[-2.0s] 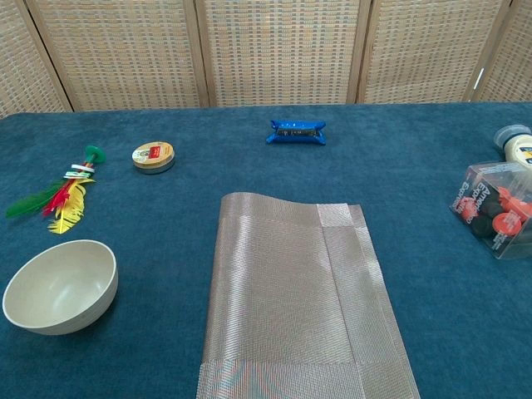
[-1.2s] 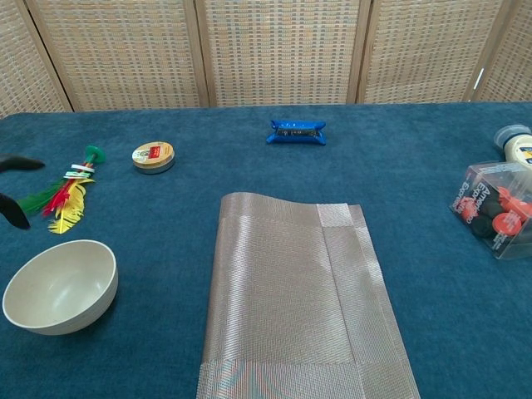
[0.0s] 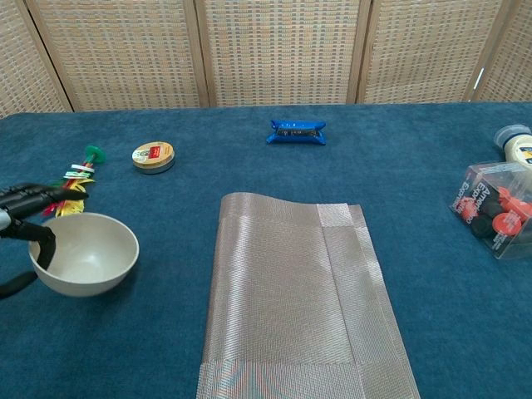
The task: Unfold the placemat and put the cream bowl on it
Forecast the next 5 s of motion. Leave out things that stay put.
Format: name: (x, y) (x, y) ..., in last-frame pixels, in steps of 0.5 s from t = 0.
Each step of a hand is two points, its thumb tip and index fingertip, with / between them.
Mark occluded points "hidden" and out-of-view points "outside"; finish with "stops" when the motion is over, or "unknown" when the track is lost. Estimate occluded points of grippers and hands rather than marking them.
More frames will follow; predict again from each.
cream bowl: (84, 254) (14, 150) (3, 175) (3, 198) (3, 198) (3, 198) hidden hidden hidden (3, 198) (3, 198)
left robot hand: (35, 275)/(42, 266) outside outside outside outside (70, 196)/(152, 73) (193, 248)/(286, 177) (292, 286)/(373, 281) (341, 323)/(411, 343) (389, 364)/(441, 392) (407, 394)/(449, 397)

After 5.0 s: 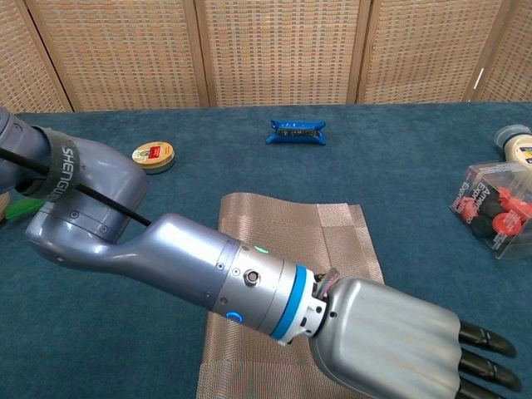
silver-brown woven placemat: (298, 304) (298, 304) (298, 304) (297, 304) (297, 303) (297, 301) (299, 299) (291, 292) (228, 271) (185, 274) (179, 293)
left robot hand: (407, 394)/(449, 397) (424, 397)/(457, 397) (428, 397)/(445, 397) (428, 397)/(440, 397) (428, 395)/(438, 397) (408, 355)/(418, 359) (340, 263)/(348, 268) (230, 200)/(238, 204) (80, 199)/(88, 200) (17, 228)/(26, 229) outside

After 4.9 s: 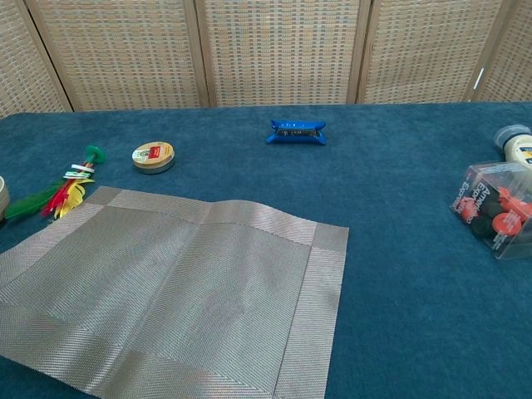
right robot hand: outside outside (530, 241)/(510, 152) (488, 334)/(364, 259) (399, 397)/(275, 393) (347, 397)/(233, 397) (328, 397)/(220, 396) (319, 397)/(214, 392) (308, 397)/(208, 383) (291, 397)/(217, 388) (278, 393)/(247, 396)

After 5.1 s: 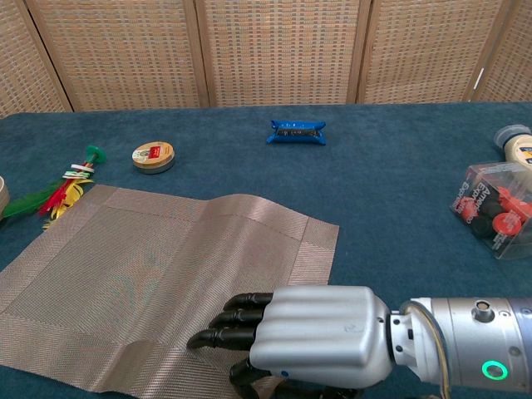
silver-brown woven placemat: (170, 289) (180, 299) (190, 306) (204, 302) (216, 293) (251, 301) (270, 310) (268, 310) (267, 309) (273, 308) (274, 308)
right robot hand: (276, 391)/(254, 397) (272, 383)/(262, 394) (310, 363)/(300, 373) (356, 313)/(353, 329) (364, 259)/(364, 277) (413, 286)/(413, 304) (431, 339)/(429, 357) (415, 346)/(415, 363) (414, 336)/(414, 352) (473, 342)/(364, 290) (510, 248)/(398, 163)

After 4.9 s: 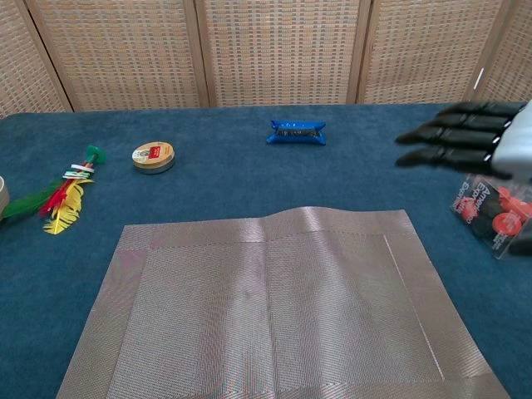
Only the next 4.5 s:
cream bowl: (3, 198) (3, 198) (3, 198) (3, 198) (3, 198) (7, 199) (63, 160) (189, 225) (270, 282) (264, 284)
left robot hand: outside outside outside outside outside outside (39, 175)/(43, 163) (143, 244)/(149, 237) (209, 304)/(246, 263) (192, 315)/(274, 220)

